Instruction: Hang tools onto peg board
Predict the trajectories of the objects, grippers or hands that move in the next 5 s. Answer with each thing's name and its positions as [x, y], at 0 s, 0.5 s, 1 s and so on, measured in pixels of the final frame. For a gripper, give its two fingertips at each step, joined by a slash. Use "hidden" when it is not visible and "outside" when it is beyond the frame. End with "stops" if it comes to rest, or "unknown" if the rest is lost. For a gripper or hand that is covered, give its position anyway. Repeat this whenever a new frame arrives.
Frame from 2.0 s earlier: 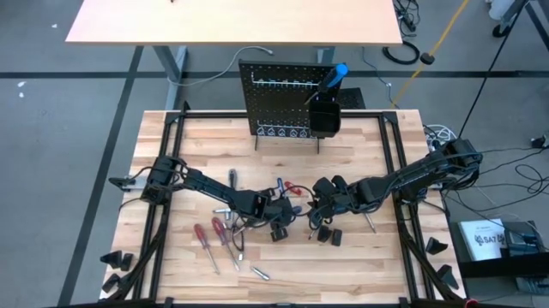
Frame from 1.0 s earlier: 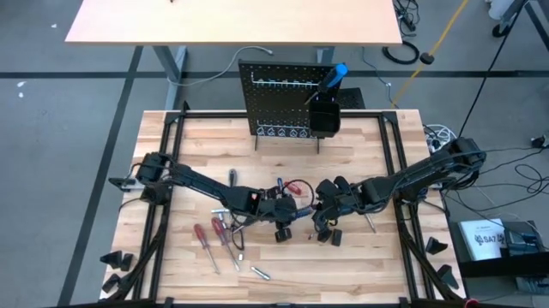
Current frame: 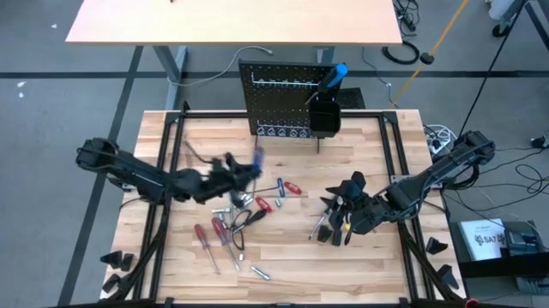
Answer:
blue-handled screwdriver: [256, 169] [239, 149] [254, 169] [265, 183] [272, 185] [275, 188] [277, 190] [278, 190] [252, 147] [239, 121] [246, 117]
robot's left gripper: [259, 165]/[260, 170] [242, 142]/[244, 145] [260, 169]/[260, 174] [270, 184]/[270, 190] [280, 187]/[279, 194] [281, 191]/[281, 197] [283, 193]/[283, 199] [282, 191]/[283, 197] [252, 143]/[256, 146] [240, 117]/[244, 119] [247, 108]/[251, 110]
robot's right gripper: [320, 196]/[325, 189] [317, 192]/[322, 185] [277, 198]/[281, 189] [265, 207]/[268, 198] [265, 205]/[267, 198] [269, 203]/[269, 203] [278, 204]/[278, 204] [279, 205]/[282, 194] [307, 184]/[316, 173] [306, 182]/[315, 172] [302, 180]/[312, 170]

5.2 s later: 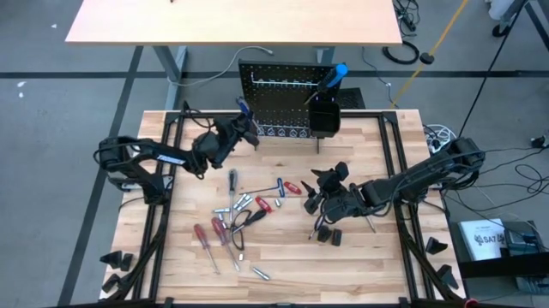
blue-handled screwdriver: [249, 115] [250, 116] [252, 117] [254, 119] [256, 122] [255, 129] [255, 132] [256, 132] [256, 131] stops
robot's left gripper: [248, 110]/[253, 112] [249, 112]/[254, 114] [252, 113]/[256, 115] [256, 116]/[261, 118] [253, 117]/[262, 121] [252, 121]/[264, 127] [248, 123]/[261, 131] [248, 143]/[258, 154] [257, 137]/[257, 137] [251, 123]/[251, 123] [253, 122]/[255, 124]

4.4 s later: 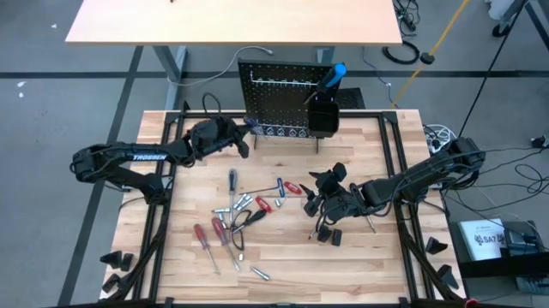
short black screwdriver: [250, 221] [250, 221] [250, 221] [250, 221] [250, 221] [250, 221] [250, 221] [250, 221] [253, 221] [263, 222] [264, 206]
robot's left gripper: [252, 125]/[253, 126] [253, 121]/[254, 123] [244, 121]/[247, 128] [248, 180]/[248, 188] [251, 209]/[250, 219] [258, 211]/[259, 221] [258, 213]/[261, 221] [255, 212]/[258, 224] [255, 214]/[256, 222] [267, 218]/[267, 224] [276, 206]/[275, 212]
robot's right gripper: [300, 184]/[309, 173] [300, 184]/[309, 173] [300, 185]/[308, 174] [296, 199]/[302, 186] [290, 212]/[293, 199] stops

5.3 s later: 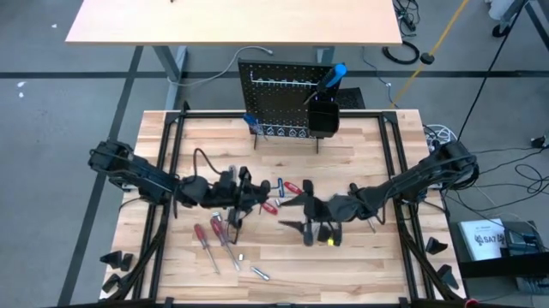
short black screwdriver: [263, 195] [269, 199] [274, 202] [276, 200] [280, 194] [280, 192] [276, 181] [280, 167] [290, 152] [294, 140] [298, 128]
robot's left gripper: [270, 192]/[269, 198] [280, 202]/[278, 208] [281, 201]/[280, 208] [285, 196]/[285, 209] [284, 188]/[285, 201] [283, 186]/[285, 194] [280, 177]/[282, 184] [271, 155]/[276, 159] [288, 139]/[294, 142] [289, 117]/[294, 118] [290, 112]/[296, 113]
robot's right gripper: [278, 222]/[279, 206] [270, 219]/[271, 203] [270, 212]/[270, 210] [274, 206]/[274, 205] [282, 201]/[283, 201] [283, 200]/[283, 200] [292, 198]/[294, 191] [321, 186]/[324, 179] [335, 195]/[337, 192] [336, 200]/[337, 196] [336, 200]/[337, 196]

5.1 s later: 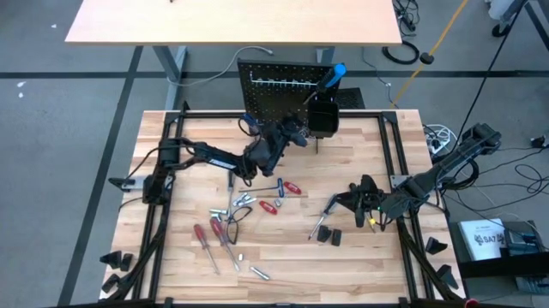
short black screwdriver: [299, 125] [303, 123] [303, 122] [303, 122] [305, 126] [307, 130] stops
robot's left gripper: [291, 114]/[297, 115] [297, 114]/[303, 115] [298, 113]/[304, 115] [301, 114]/[306, 116] [302, 117]/[307, 120] [306, 120]/[312, 123] [308, 119]/[314, 123] [307, 119]/[316, 126] [306, 122]/[319, 131] [309, 145]/[322, 157] [292, 181]/[301, 198]

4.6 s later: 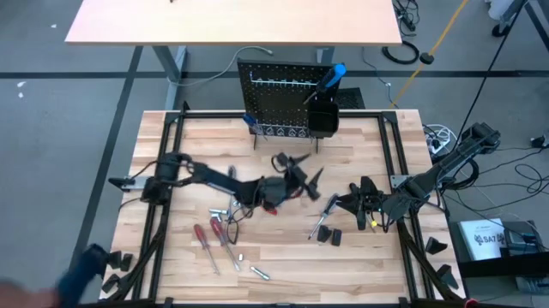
long black screwdriver: [363, 207] [363, 207] [363, 207] [363, 207] [363, 207] [362, 207] [359, 208] [352, 203] [332, 208] [313, 215] [306, 219]
robot's left gripper: [311, 154]/[324, 168] [283, 185]/[291, 203] [257, 203]/[264, 218] [264, 213]/[266, 230] [264, 213]/[267, 230] [265, 209]/[268, 226] [265, 209]/[268, 227] [268, 203]/[271, 220] [288, 199]/[289, 210] [307, 212]/[304, 229] [310, 207]/[309, 226]
robot's right gripper: [336, 203]/[337, 200] [332, 205]/[332, 202] [323, 214]/[324, 210] [353, 201]/[356, 198] [361, 205]/[369, 199] [356, 205]/[364, 199] [355, 207]/[359, 204] [349, 203]/[353, 199] [318, 211]/[321, 205] [308, 217]/[310, 211] [303, 223]/[305, 216]

